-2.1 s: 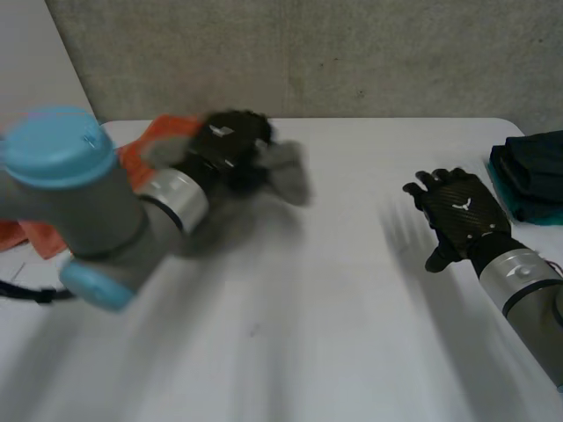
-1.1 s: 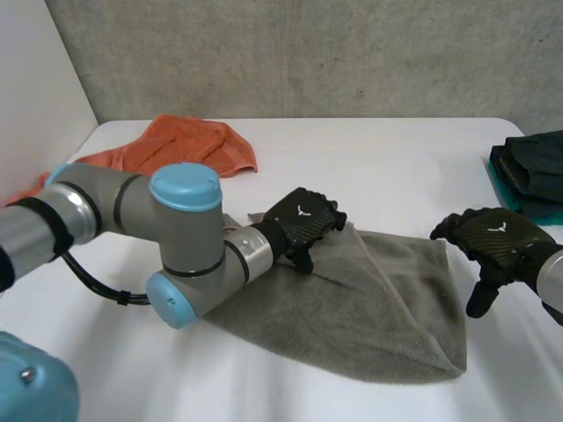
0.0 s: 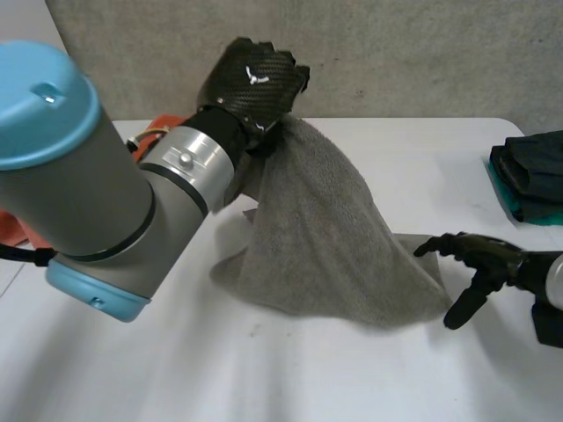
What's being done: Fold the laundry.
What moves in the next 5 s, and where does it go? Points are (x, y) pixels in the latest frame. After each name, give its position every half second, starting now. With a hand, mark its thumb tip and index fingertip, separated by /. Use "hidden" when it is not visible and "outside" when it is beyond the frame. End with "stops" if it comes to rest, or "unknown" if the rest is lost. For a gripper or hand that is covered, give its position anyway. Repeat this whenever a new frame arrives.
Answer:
gray towel: (325, 237) (307, 187) (325, 66) (313, 186) (306, 236) (314, 224) (327, 204) (330, 160) (326, 164) (338, 215) (343, 224)
left robot hand: (274, 141)/(304, 88) (257, 110)/(287, 48) outside (195, 268)/(218, 211) (202, 238)/(222, 191) (179, 215)/(197, 175) (145, 155)/(158, 117) (158, 82)/(167, 51) (161, 127)/(169, 95) (158, 200)/(166, 168) (143, 199)/(150, 169)
right robot hand: (449, 325)/(415, 254) (427, 258)/(407, 203) (475, 23)/(459, 7) (434, 199)/(413, 168) (415, 280)/(391, 238) (442, 252)/(415, 210) (488, 202)/(455, 160) (470, 128)/(443, 99) (434, 198)/(409, 171) (460, 289)/(430, 231) (454, 305)/(433, 239)

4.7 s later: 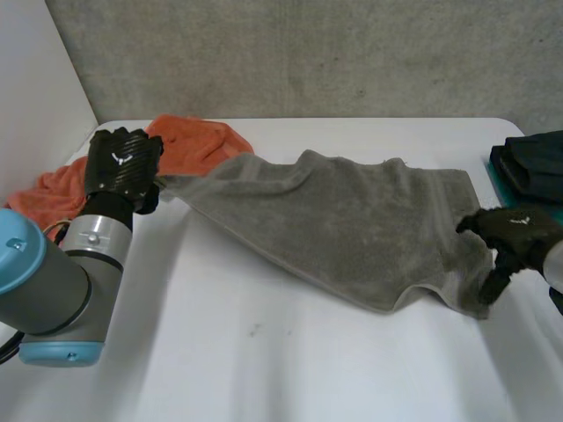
gray towel: (343, 224) (343, 224) (342, 229) (338, 241) (334, 253) (342, 274) (343, 250) (343, 247) (356, 252) (397, 261) (334, 259)
left robot hand: (151, 206)/(160, 174) (137, 194)/(143, 165) (127, 206)/(133, 178) (122, 254)/(134, 222) (117, 302)/(135, 266) (154, 270)/(173, 236) (181, 212)/(191, 182) (183, 224)/(192, 171) (180, 246)/(190, 168) (173, 247)/(183, 166) (169, 248)/(179, 164)
right robot hand: (485, 301)/(457, 230) (434, 307)/(417, 244) (425, 311)/(411, 255) (479, 309)/(457, 263) (533, 308)/(502, 271) (522, 274)/(491, 241) (488, 214)/(469, 185) (495, 242)/(479, 209) (508, 282)/(493, 244) outside (246, 268)/(223, 248)

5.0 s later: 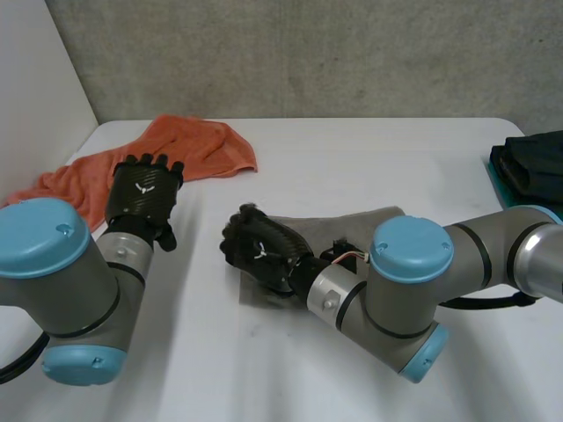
gray towel: (334, 259) (337, 260) (324, 263) (303, 268) (303, 271) (301, 273) (297, 274) (291, 267) (286, 253) (351, 214) (461, 159)
left robot hand: (169, 248)/(179, 164) (223, 265)/(237, 187) (229, 267)/(243, 187) (234, 245)/(249, 155) (285, 260)/(300, 175) (265, 285)/(288, 208) (277, 251)/(331, 158) (287, 231)/(354, 127) (287, 233)/(352, 128) (285, 233)/(350, 130) (284, 235)/(348, 132)
right robot hand: (246, 268)/(223, 248) (361, 274)/(343, 244) (362, 279)/(344, 249) (303, 263)/(284, 218) (354, 256)/(334, 183) (345, 279)/(319, 212) (333, 305)/(301, 230) (315, 311)/(284, 241) (304, 292)/(277, 237) (371, 235)/(348, 193) (464, 178)/(444, 141)

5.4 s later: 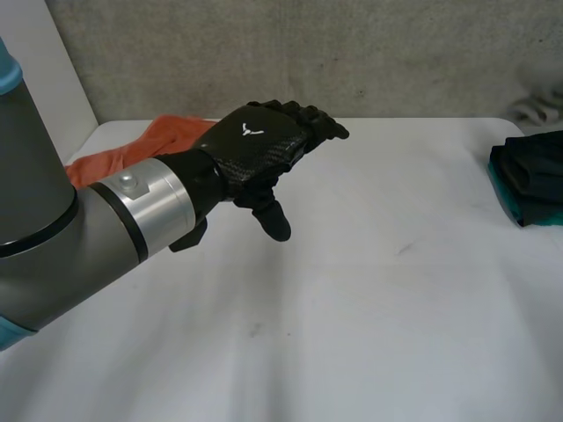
gray towel: (544, 97) (541, 154) stops
orange towel: (125, 177) (125, 177) (125, 177) (125, 177) (125, 177) (127, 176) (129, 178) (129, 180) (130, 180) (131, 179) (138, 179)
left robot hand: (284, 237)/(347, 134) (287, 247)/(350, 145) (283, 237)/(343, 134) (223, 180)/(259, 81) (94, 202)/(110, 136) (86, 205)/(96, 163) (144, 163)/(153, 135) (194, 169)/(209, 114) (173, 196)/(193, 134) (120, 208)/(141, 167) (138, 187)/(151, 156)
right robot hand: outside outside outside outside (378, 266)/(348, 186) (379, 283)/(347, 205) (396, 274)/(368, 196) (419, 260)/(397, 183) (425, 258)/(405, 182) (422, 264)/(402, 189) (423, 264)/(403, 188)

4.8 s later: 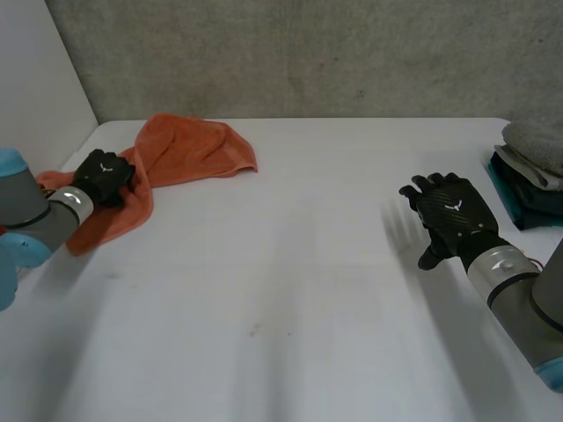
orange towel: (133, 179) (145, 178) (347, 255) (350, 264) (350, 264) (350, 259) (308, 223) (267, 187) (233, 162) (239, 183) (267, 221)
left robot hand: (120, 204)/(134, 174) (165, 161)/(176, 130) (376, 259)/(424, 163) (254, 219)/(289, 153) (255, 218)/(288, 167) (256, 211)/(278, 180) (214, 173)/(240, 127) (172, 134)/(202, 73) (134, 106)/(167, 32) (119, 125)/(152, 48) (149, 168)/(175, 111)
right robot hand: (421, 266)/(401, 191) (425, 259)/(406, 185) (463, 234)/(450, 164) (464, 288)/(437, 218) (464, 311)/(457, 278) (460, 263)/(452, 239) (426, 234)/(409, 193) (391, 204)/(365, 147) (373, 172)/(346, 112) (413, 149)/(406, 128) (424, 211)/(410, 177)

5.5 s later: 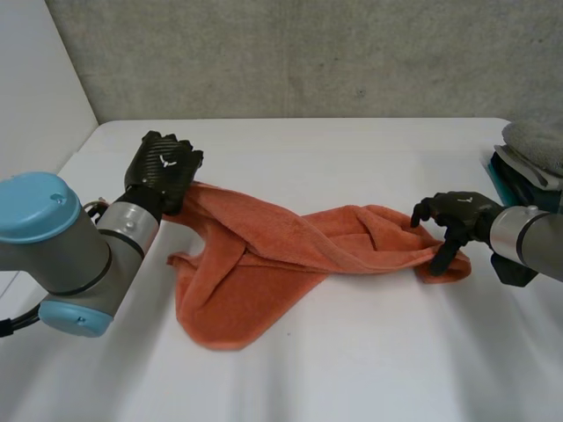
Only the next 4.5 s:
orange towel: (295, 257) (295, 150) (301, 100) (308, 194) (309, 200) (310, 216) (312, 258) (295, 219) (295, 222) (295, 227)
left robot hand: (178, 209)/(197, 172) (133, 74)/(142, 42) (115, 92)/(120, 59) (135, 217)/(150, 178) (135, 234)/(151, 194) (131, 261)/(150, 221) (112, 291)/(139, 256) (142, 199)/(152, 172) (143, 214)/(151, 162) (142, 234)/(149, 154)
right robot hand: (435, 272)/(414, 224) (470, 74)/(462, 44) (453, 94)/(442, 59) (433, 235)/(422, 212) (452, 253)/(441, 229) (479, 278)/(460, 250) (512, 297)/(480, 265) (457, 192)/(440, 166) (465, 219)/(453, 192) (475, 250)/(468, 223)

